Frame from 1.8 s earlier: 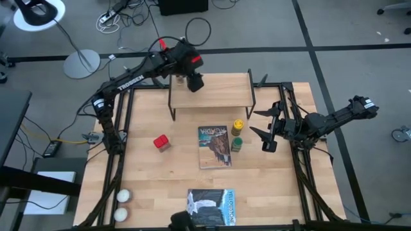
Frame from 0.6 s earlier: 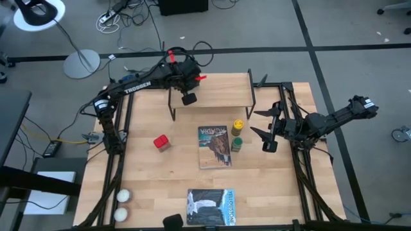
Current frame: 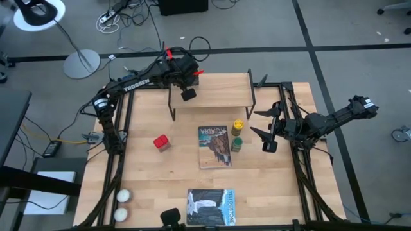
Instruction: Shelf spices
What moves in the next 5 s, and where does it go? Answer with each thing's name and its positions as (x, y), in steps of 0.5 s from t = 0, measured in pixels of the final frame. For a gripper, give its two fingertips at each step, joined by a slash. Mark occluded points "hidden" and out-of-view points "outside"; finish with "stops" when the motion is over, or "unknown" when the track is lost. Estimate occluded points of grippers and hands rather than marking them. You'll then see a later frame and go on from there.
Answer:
red-lidded spice container: (162, 143) (162, 143) (162, 143) (162, 143) (162, 143) (162, 143) hidden hidden hidden (172, 139) (189, 114)
robot's left gripper: (188, 81)/(188, 81) (187, 80)/(187, 80) (192, 91)/(192, 91) (180, 111)/(180, 111) (170, 125)/(170, 125) (167, 121)/(172, 127) (161, 132)/(169, 142) (156, 138)/(164, 148) (158, 141)/(164, 150) (164, 140)/(169, 147) (182, 107)/(186, 115)

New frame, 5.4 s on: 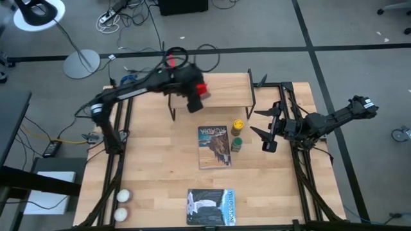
red-lidded spice container: (202, 91) (207, 84) (207, 87) (207, 87) (207, 87) hidden (205, 87) (205, 86) (205, 85) (205, 83) (205, 81)
robot's left gripper: (195, 87)/(198, 96) (202, 82)/(204, 90) (201, 82)/(203, 91) (202, 79)/(206, 90) (207, 87)/(209, 93) (205, 96)/(205, 96) (200, 94)/(200, 94) (202, 92)/(202, 92) (203, 88)/(203, 88) (205, 90)/(205, 90) (207, 87)/(207, 87)

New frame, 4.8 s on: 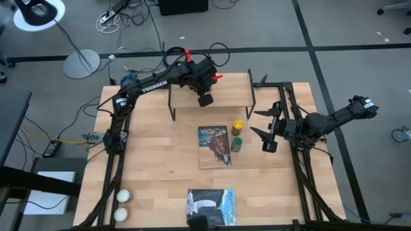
robot's left gripper: (207, 89)/(207, 89) (207, 85)/(207, 85) (206, 86)/(206, 86) (207, 84)/(207, 84) (206, 85)/(206, 85) (203, 84)/(203, 84) (209, 91)/(209, 91) (225, 115)/(225, 118) (230, 127)/(231, 140) (235, 125)/(238, 135) (210, 123)/(215, 131)

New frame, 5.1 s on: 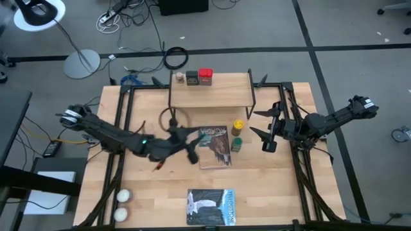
green-lidded spice jar: (236, 144) (236, 144) (236, 144) (236, 144) (236, 144) (236, 144) (236, 144) (234, 145) (231, 147) (223, 138) (220, 107)
robot's left gripper: (202, 126)/(207, 133) (193, 143)/(196, 149) (196, 158)/(197, 165) (194, 155)/(196, 162) stops
robot's right gripper: (251, 127)/(254, 112) (239, 128)/(243, 116) (232, 141)/(236, 130) (237, 145)/(241, 135) (235, 145)/(240, 135) (235, 144)/(239, 134) (235, 145)/(239, 137) (232, 147)/(235, 140) (230, 150)/(232, 143) (222, 143)/(224, 134) (219, 108)/(222, 100)

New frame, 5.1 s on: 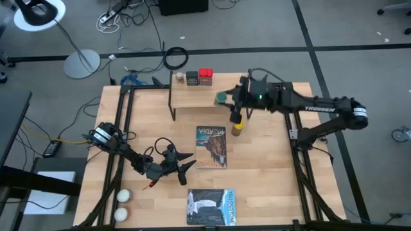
green-lidded spice jar: (220, 99) (229, 78) (221, 74) (222, 76) (222, 76) (221, 77) stops
robot's right gripper: (220, 103)/(222, 94) (229, 79)/(231, 72) (221, 75)/(223, 68) (222, 76)/(222, 70) (222, 76)/(223, 69) (221, 78)/(221, 70) (219, 79)/(221, 70) (217, 78)/(218, 68) (210, 79)/(210, 68) (212, 90)/(212, 90) (219, 85)/(219, 85)

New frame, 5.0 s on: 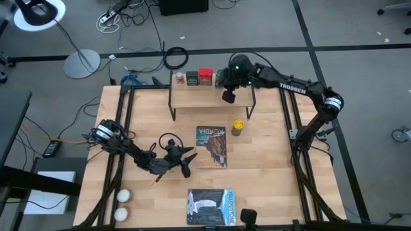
robot's right gripper: (219, 85)/(219, 85) (221, 83)/(221, 83) (220, 83)/(220, 83) (209, 107)/(209, 103) (225, 97)/(228, 88) (240, 117)/(240, 116) (240, 129)/(241, 120) (237, 131)/(238, 119) (236, 128)/(237, 117) (235, 131)/(236, 120) (238, 129)/(239, 118)

